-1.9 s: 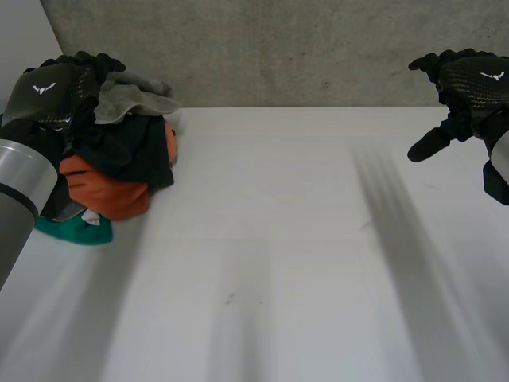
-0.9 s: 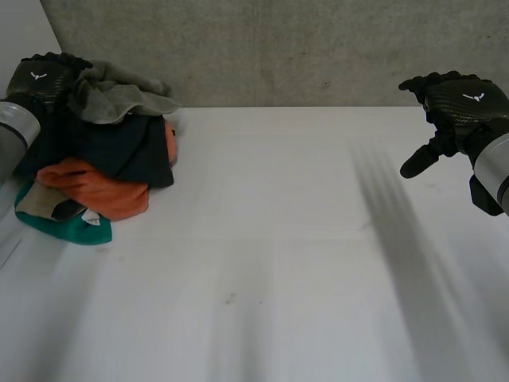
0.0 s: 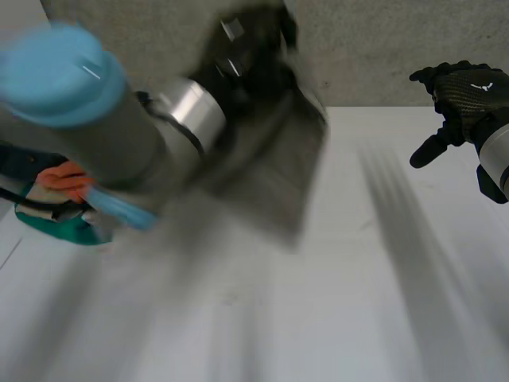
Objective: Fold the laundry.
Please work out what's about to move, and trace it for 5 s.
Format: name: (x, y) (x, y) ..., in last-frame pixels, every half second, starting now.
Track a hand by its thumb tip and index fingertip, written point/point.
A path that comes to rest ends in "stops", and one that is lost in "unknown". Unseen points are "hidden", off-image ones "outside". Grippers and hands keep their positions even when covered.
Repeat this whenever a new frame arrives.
grey towel: (251, 151) (258, 248) (258, 248) (258, 248) (296, 199) (315, 133) (306, 44) (302, 189) (305, 194) (313, 211) (305, 65)
left robot hand: (285, 80)/(293, 40) (272, 202)/(304, 112) (239, 229)/(267, 172) (256, 207)/(264, 193) (209, 152)/(214, 137) (181, 119)/(185, 103) outside (175, 208)/(185, 185) (173, 193)/(182, 170) (165, 213)/(176, 193) outside
right robot hand: (413, 164)/(410, 78) (408, 197)/(390, 122) (397, 269)/(374, 206) (376, 273)/(356, 209) (434, 170)/(423, 135) (469, 107)/(464, 90) outside (412, 207)/(403, 191) (430, 230)/(427, 212) (489, 201)/(471, 185) outside

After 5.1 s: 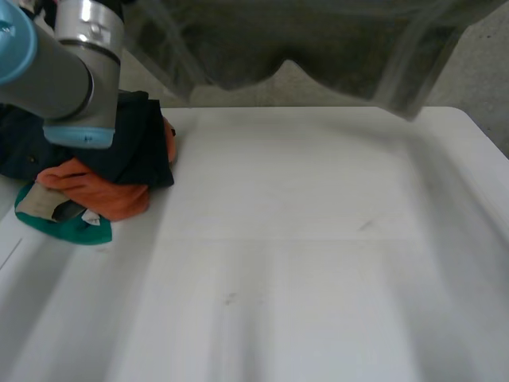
grey towel: (302, 28) (290, 175) (303, 193) (316, 211) (317, 218) (338, 221) (362, 219) (324, 228) (318, 229) (307, 231) (301, 233)
left robot hand: outside (177, 207)/(191, 181) (195, 192)/(210, 166) (213, 177)/(230, 150) (212, 177)/(227, 146) (200, 199)/(222, 138) (180, 212)/(202, 138) (183, 223)/(206, 149) (207, 216)/(231, 140) (255, 199)/(278, 121) (265, 236)/(282, 164)
right robot hand: outside (463, 183)/(452, 169) (463, 184)/(448, 154) (463, 186)/(445, 140) (476, 246)/(445, 187) (504, 229)/(501, 208) (362, 159)/(344, 137) (305, 253)/(289, 231) (384, 249)/(367, 212) (350, 230)/(329, 166) (338, 246)/(315, 181)

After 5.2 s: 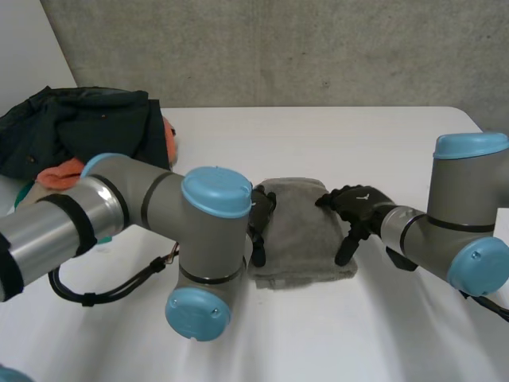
grey towel: (301, 233) (301, 233) (302, 232) (361, 212) (420, 191) (480, 170) stops
dark navy shorts: (89, 135) (89, 135) (89, 135) (89, 135) (89, 135) (89, 135) (89, 135) (144, 137) (307, 223) (308, 223) (302, 216)
left robot hand: (259, 264)/(273, 197) (298, 223)/(354, 145) (305, 228)/(364, 147) (296, 212)/(351, 127) (287, 195)/(338, 106) (278, 178)/(324, 86) (91, 127)/(102, 89) (165, 112)/(180, 83) (321, 217)/(345, 166) (202, 181)/(221, 98) (187, 200)/(213, 145)
right robot hand: (340, 263)/(316, 203) (352, 279)/(335, 210) (326, 251)/(317, 217) outside outside outside (401, 198)/(367, 130) (422, 216)/(392, 145) (440, 201)/(416, 126) (363, 191)/(336, 125) (288, 158)/(274, 135)

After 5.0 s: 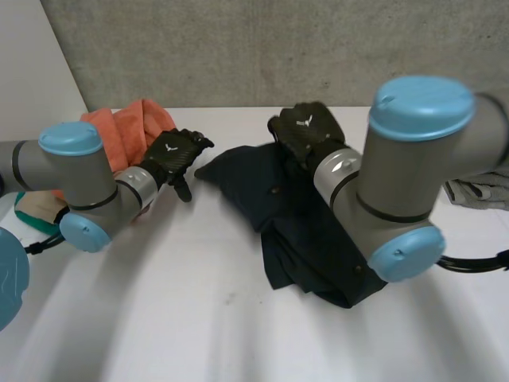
dark navy shorts: (302, 216) (312, 216) (282, 110) (282, 136) (301, 231) (297, 127) (293, 120) (309, 245) (314, 244) (294, 99) (280, 103)
left robot hand: (187, 200)/(213, 145) (205, 177)/(216, 153) outside (189, 248)/(204, 227) (209, 259)/(223, 236) outside (207, 216)/(221, 191) (198, 320)/(218, 289) (227, 231)/(242, 208) outside (205, 208)/(216, 177)
right robot hand: (288, 158)/(274, 135) (338, 171)/(320, 142) outside (402, 215)/(383, 191) (402, 244)/(384, 223) outside (375, 181)/(360, 155) (425, 260)/(401, 231) (428, 232)/(407, 210) outside (374, 187)/(360, 163)

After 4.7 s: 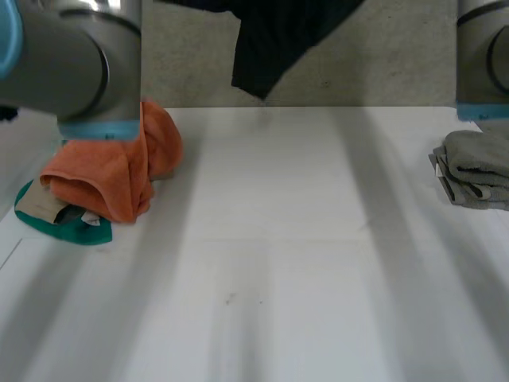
dark navy shorts: (280, 12) (280, 163) (299, 237) (299, 245) (289, 202) (280, 153) (294, 247) (298, 228) (300, 215) (329, 216) (337, 226)
left robot hand: outside (205, 208)/(216, 177) (203, 295)/(222, 264) (204, 254)/(220, 227) (199, 187)/(211, 160) (189, 159)/(200, 127) (182, 317)/(202, 287) (225, 162)/(236, 143) (228, 160)/(247, 115) (224, 166)/(249, 103) (216, 171)/(242, 97)
right robot hand: outside (374, 187)/(360, 163) (411, 272)/(386, 246) (410, 244)/(388, 219) (387, 188)/(370, 163) (366, 163)/(350, 135) (417, 287)/(390, 257) (410, 203)/(391, 180) (407, 207)/(386, 166) (435, 202)/(415, 166) (375, 216)/(355, 191)

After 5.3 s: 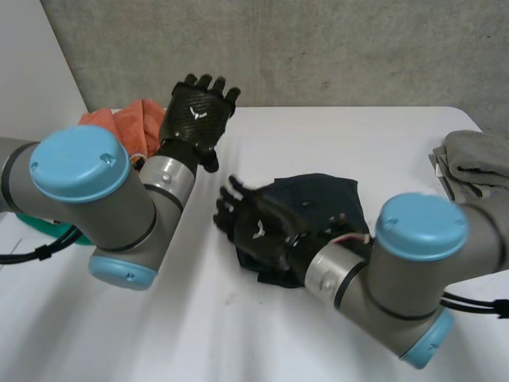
dark navy shorts: (306, 231) (307, 232) (309, 235) (309, 235) (325, 200) (402, 147) (481, 150) (480, 154) stops
orange towel: (114, 162) (114, 162) (114, 162) (114, 162) (114, 162) (114, 162) (114, 162) (114, 162) (119, 158) (201, 154) (278, 151)
left robot hand: (212, 169)/(235, 92) (282, 201)/(303, 125) (277, 247)/(295, 183) (299, 181)/(347, 105) (305, 179)/(358, 99) (298, 167)/(351, 84) (301, 175)/(354, 89) (227, 126)/(253, 42) (131, 116)/(134, 69) (191, 114)/(201, 80) (262, 86)/(277, 44)
right robot hand: (239, 247)/(216, 219) (358, 222)/(330, 155) (359, 266)/(337, 204) (348, 274)/(316, 209) (355, 217)/(335, 169) (380, 155)/(367, 115) outside outside (400, 170)/(369, 96) (389, 209)/(368, 135) (393, 206)/(386, 129)

